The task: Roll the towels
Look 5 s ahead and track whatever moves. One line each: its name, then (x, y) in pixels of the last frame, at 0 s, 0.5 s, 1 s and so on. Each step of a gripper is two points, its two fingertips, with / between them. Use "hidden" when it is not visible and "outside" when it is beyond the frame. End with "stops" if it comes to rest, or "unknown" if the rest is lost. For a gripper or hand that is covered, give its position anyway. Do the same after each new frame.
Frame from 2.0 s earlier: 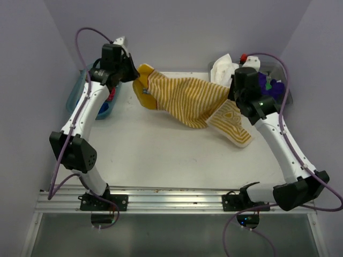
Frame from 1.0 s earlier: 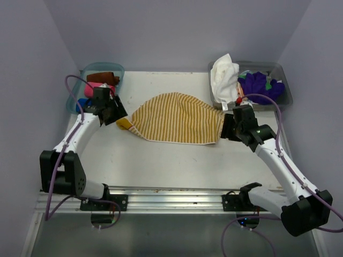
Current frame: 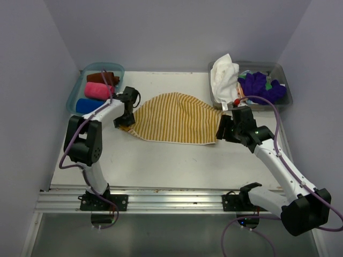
yellow striped towel: (177, 119) (177, 119) (177, 119) (177, 119) (177, 119) (177, 119) (177, 119) (178, 119) (178, 119) (178, 118) (186, 124)
robot's left gripper: (118, 127)/(127, 125) (105, 141)/(115, 137) (120, 125)/(134, 120) (119, 127)/(127, 125) (115, 130)/(123, 127) (116, 131)/(126, 128) (122, 129)/(122, 129) (123, 121)/(123, 121) (125, 119)/(125, 119) (113, 110)/(113, 110) (115, 114)/(115, 114)
robot's right gripper: (217, 135)/(229, 137) (217, 135)/(229, 137) (217, 135)/(228, 137) (217, 135)/(228, 137) (217, 135)/(228, 137) (217, 136)/(228, 138) (217, 137)/(228, 139) (221, 142)/(231, 147) (226, 132)/(232, 138) (245, 112)/(245, 113) (252, 108)/(256, 111)

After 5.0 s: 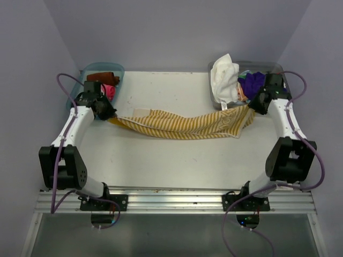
yellow striped towel: (186, 124) (185, 125) (184, 125) (184, 125) (183, 127) (182, 129) stops
robot's left gripper: (116, 115)/(116, 115) (118, 117)/(118, 117) (118, 117)/(118, 117) (118, 116)/(118, 116) (115, 64)/(115, 64) (119, 127)/(120, 127) (112, 145)/(121, 139) (112, 156)/(120, 149) (117, 150)/(117, 150) (113, 139)/(113, 139) (112, 139)/(112, 139)
robot's right gripper: (251, 108)/(256, 111) (237, 136)/(244, 141) (236, 136)/(239, 138) (242, 129)/(242, 129) (270, 67)/(270, 67) (260, 136)/(260, 136) (251, 146)/(256, 152) (245, 145)/(252, 152) (241, 152)/(247, 159) (236, 160)/(244, 170) (239, 157)/(243, 164)

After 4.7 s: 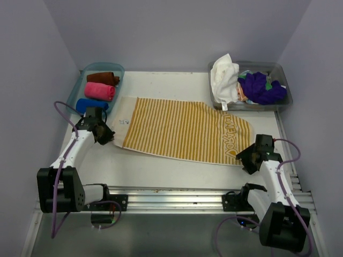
yellow striped towel: (182, 131) (182, 129) (182, 128) (194, 118) (193, 124) (190, 132) (184, 144) (184, 139) (184, 140) (183, 145) (184, 145)
robot's left gripper: (112, 139)/(112, 139) (111, 139)/(111, 139) (112, 139)/(112, 139) (102, 92)/(102, 92) (76, 67)/(76, 67) (71, 77)/(71, 77) (111, 112)/(111, 112) (115, 108)/(115, 108) (111, 123)/(111, 123) (113, 141)/(113, 141) (114, 134)/(114, 134)
robot's right gripper: (237, 159)/(243, 167) (241, 156)/(244, 161) (246, 159)/(246, 159) (280, 109)/(280, 109) (323, 106)/(323, 106) (315, 115)/(315, 115) (258, 122)/(258, 122) (253, 110)/(253, 110) (249, 144)/(249, 144) (248, 160)/(248, 160) (253, 148)/(253, 148)

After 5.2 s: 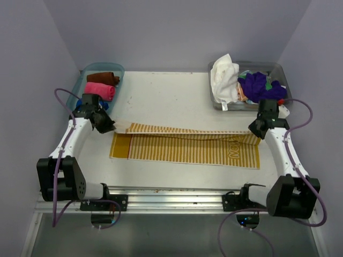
robot's left gripper: (114, 128)/(114, 128) (115, 137)/(115, 137) (115, 145)/(115, 145) (116, 155)/(116, 155) (116, 156)/(116, 156) (115, 150)/(115, 150) (110, 155)/(120, 148) (120, 133)/(127, 128) (125, 137)/(131, 133) (122, 132)/(129, 128) (122, 130)/(128, 126)
robot's right gripper: (255, 131)/(255, 131) (254, 141)/(254, 141) (254, 149)/(254, 149) (254, 151)/(254, 151) (255, 154)/(255, 154) (253, 156)/(253, 156) (247, 151)/(256, 161) (248, 143)/(251, 145) (244, 144)/(247, 145) (247, 139)/(249, 141) (246, 140)/(248, 141)

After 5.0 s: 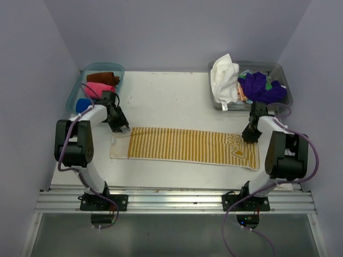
yellow striped towel: (184, 146) (184, 146) (184, 146) (179, 145) (173, 145) (173, 145) (174, 145) (193, 145) (194, 140) (179, 141) (169, 142)
robot's left gripper: (122, 130)/(128, 127) (123, 121)/(131, 118) (133, 141)/(140, 138) (125, 139)/(131, 136) (117, 139)/(125, 135) (117, 139)/(124, 136) (117, 139)/(125, 136) (135, 142)/(143, 140) (141, 141)/(149, 139) (127, 142)/(134, 139) (127, 146)/(134, 143)
robot's right gripper: (246, 140)/(248, 142) (247, 137)/(250, 139) (237, 153)/(240, 155) (232, 152)/(235, 154) (242, 144)/(248, 147) (241, 148)/(247, 151) (243, 151)/(243, 151) (266, 138)/(266, 138) (248, 114)/(248, 114) (200, 111)/(200, 111) (154, 123)/(154, 123)

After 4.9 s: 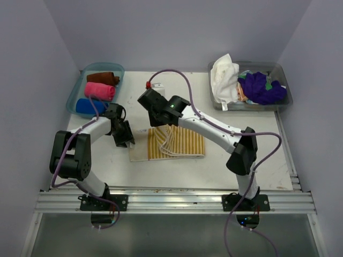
robot's left gripper: (127, 146)/(134, 143) (128, 145)/(135, 142) (129, 145)/(136, 142) (129, 145)/(136, 142) (130, 144)/(136, 142) (123, 147)/(132, 143) (117, 131)/(125, 127) (131, 135)/(138, 133) (128, 128)/(138, 123) (134, 146)/(143, 143) (134, 141)/(143, 138)
robot's right gripper: (157, 121)/(157, 120) (148, 129)/(148, 129) (141, 131)/(142, 131) (138, 133)/(139, 133) (136, 135)/(137, 135) (132, 135)/(142, 132) (190, 127)/(195, 127) (193, 130)/(195, 130) (190, 130)/(193, 130) (193, 151)/(195, 151) (193, 125)/(195, 125)

